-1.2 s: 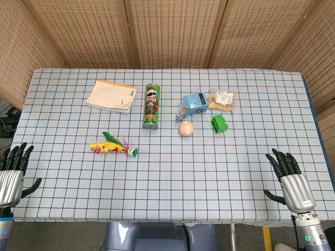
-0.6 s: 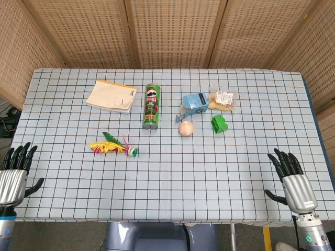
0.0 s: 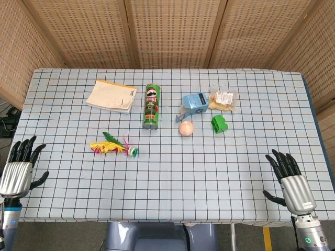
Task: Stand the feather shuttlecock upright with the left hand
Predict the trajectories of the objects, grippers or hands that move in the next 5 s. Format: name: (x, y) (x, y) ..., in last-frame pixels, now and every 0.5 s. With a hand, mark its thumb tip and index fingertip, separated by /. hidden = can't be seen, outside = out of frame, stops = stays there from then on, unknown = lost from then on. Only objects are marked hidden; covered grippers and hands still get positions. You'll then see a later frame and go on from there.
colorful feather shuttlecock: (114, 146) (114, 146) (114, 146) (114, 146) (115, 147) (115, 147) (115, 147) (112, 143) (107, 138) (114, 140) (115, 141)
left robot hand: (48, 172)/(45, 145) (68, 153)/(70, 137) (89, 149)/(93, 135) (99, 150)/(103, 139) (102, 149)/(105, 141) (103, 147)/(105, 142) (102, 145)/(104, 141) (101, 139)/(104, 134) (104, 133)/(107, 129) (109, 137)/(111, 132) (110, 138)/(113, 133)
right robot hand: (263, 191)/(266, 155) (263, 191)/(267, 155) (265, 189)/(271, 153) (267, 188)/(275, 151) (267, 187)/(277, 150) (267, 187)/(278, 149) (268, 187)/(279, 149) (268, 187)/(279, 149) (268, 186)/(280, 149) stops

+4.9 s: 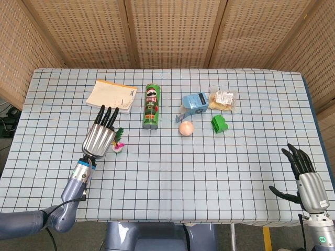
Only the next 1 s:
left robot hand: (110, 138)/(113, 133) (110, 139)/(114, 134) (109, 136)/(116, 115)

